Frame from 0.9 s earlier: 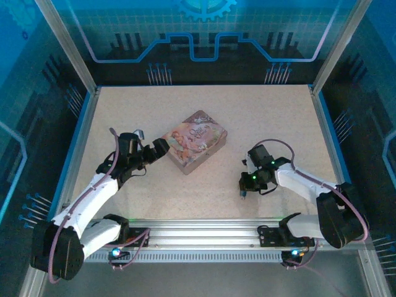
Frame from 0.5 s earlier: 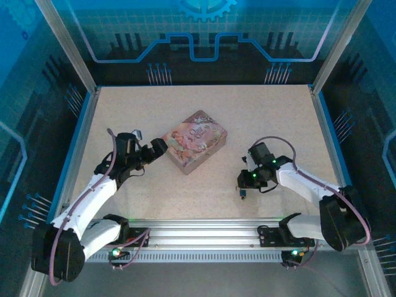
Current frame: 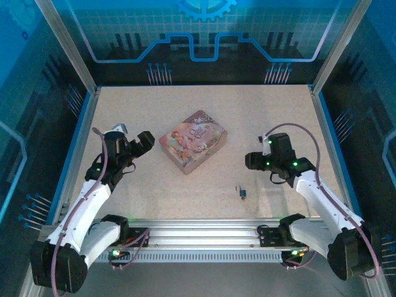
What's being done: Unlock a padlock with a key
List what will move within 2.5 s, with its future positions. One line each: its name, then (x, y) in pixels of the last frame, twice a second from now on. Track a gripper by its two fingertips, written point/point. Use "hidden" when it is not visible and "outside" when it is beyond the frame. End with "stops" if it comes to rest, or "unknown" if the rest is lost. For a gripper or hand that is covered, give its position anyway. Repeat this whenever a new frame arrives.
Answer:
robot's left gripper: (129, 145)/(147, 135) (113, 145)/(134, 137) (117, 140)/(139, 136) (123, 138)/(144, 136) stops
robot's right gripper: (251, 157)/(265, 158) (267, 146)/(289, 149) (262, 140)/(283, 140) (258, 139)/(279, 138) stops

